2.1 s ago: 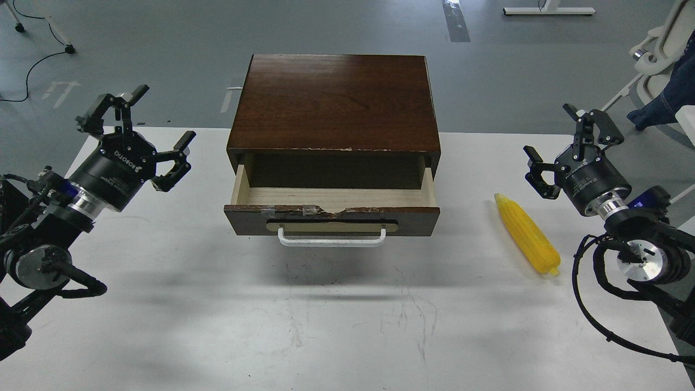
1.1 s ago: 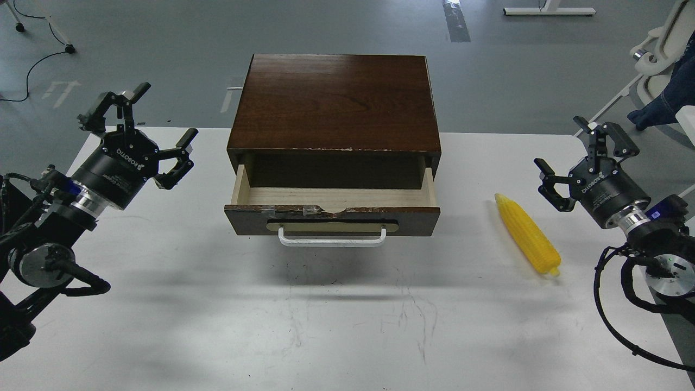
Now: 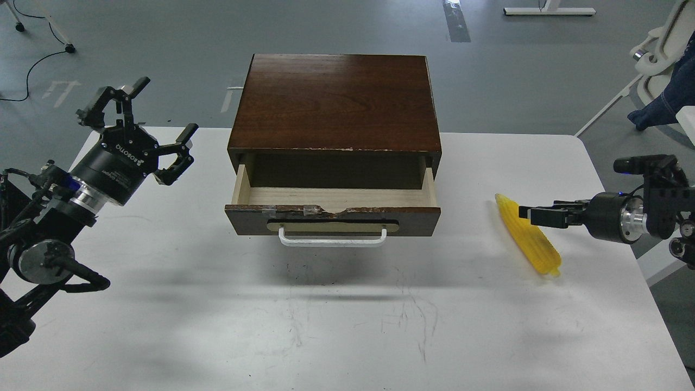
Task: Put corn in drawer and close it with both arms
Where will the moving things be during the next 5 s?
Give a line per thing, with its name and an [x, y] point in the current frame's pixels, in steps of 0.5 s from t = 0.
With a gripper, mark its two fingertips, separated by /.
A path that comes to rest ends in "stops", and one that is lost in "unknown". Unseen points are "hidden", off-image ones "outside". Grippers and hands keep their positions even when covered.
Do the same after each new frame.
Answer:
yellow corn cob: [528, 235] [527, 234] [521, 225] [486, 114] [364, 135] [353, 165] [356, 186] [362, 199] stops
robot's left gripper: [138, 76]/[186, 117] [138, 74]/[186, 116] [135, 72]/[184, 114] [134, 71]/[182, 113] [126, 69]/[175, 112] [129, 73]/[177, 115] [128, 74]/[176, 116] [68, 47]/[121, 92] [58, 7]/[115, 59] [300, 126]/[300, 142] [368, 243]/[368, 243]
robot's right gripper: [519, 214]/[551, 209] [513, 242]/[536, 235] [515, 232]/[521, 230] [474, 115]/[480, 111] [363, 154]/[368, 146] [362, 191]/[373, 154] [358, 192]/[372, 147] [381, 73]/[411, 74] [519, 77]/[511, 116] [544, 109]/[531, 148] [551, 124]/[539, 162]

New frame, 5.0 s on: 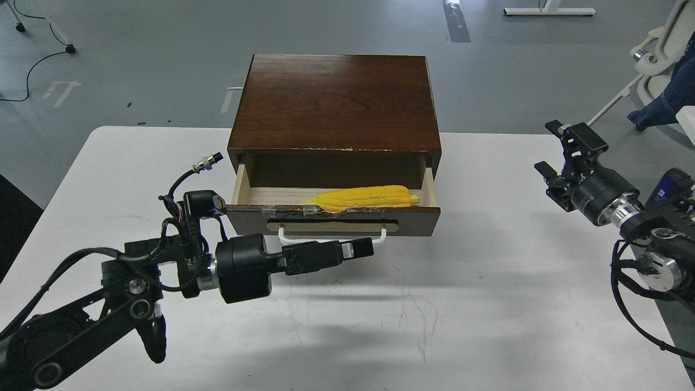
yellow corn cob: [362, 199] [362, 199] [362, 199] [361, 198] [361, 198] [359, 194] [359, 188] [357, 181] [357, 175] hidden hidden
wooden drawer with white handle: [332, 200] [332, 200] [332, 200] [332, 200] [331, 199] [330, 195] [330, 190] [330, 184] [331, 178] [332, 170] [333, 166]
robot's left gripper: [369, 242]/[369, 242] [341, 257]/[341, 257] [326, 255]/[326, 255] [314, 250]/[314, 250] [312, 245]/[312, 245] [311, 239]/[311, 239] [312, 232]/[312, 232] [308, 223]/[308, 223] [300, 215]/[300, 215] [294, 205]/[294, 205] [294, 191]/[294, 191]
robot's right gripper: [551, 124]/[539, 162] [554, 123]/[532, 162] [535, 131]/[507, 170] [537, 139]/[510, 177] [537, 139]/[509, 177] [536, 143]/[509, 181] [537, 146]/[510, 183] [536, 147]/[510, 185] [537, 151]/[510, 188] stops

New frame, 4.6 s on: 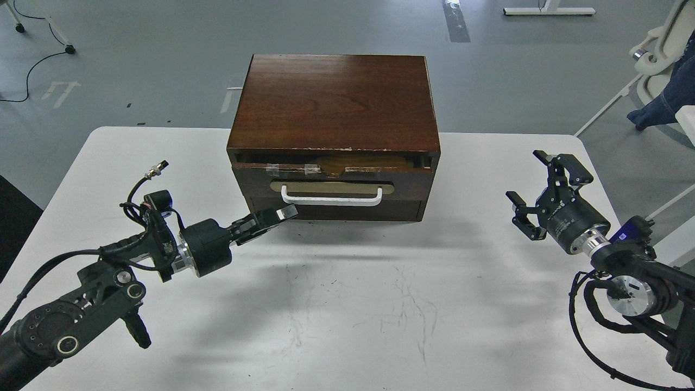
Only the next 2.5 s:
robot's left gripper: [296, 203]/[296, 203] [293, 190]/[293, 190] [292, 184]/[292, 184] [300, 183]/[289, 198] [268, 165]/[272, 193] [161, 144]/[198, 181]
robot's right gripper: [537, 153]/[511, 190] [538, 153]/[511, 190] [537, 153]/[511, 190] [537, 155]/[510, 192] [540, 146]/[511, 184] [524, 149]/[496, 185]

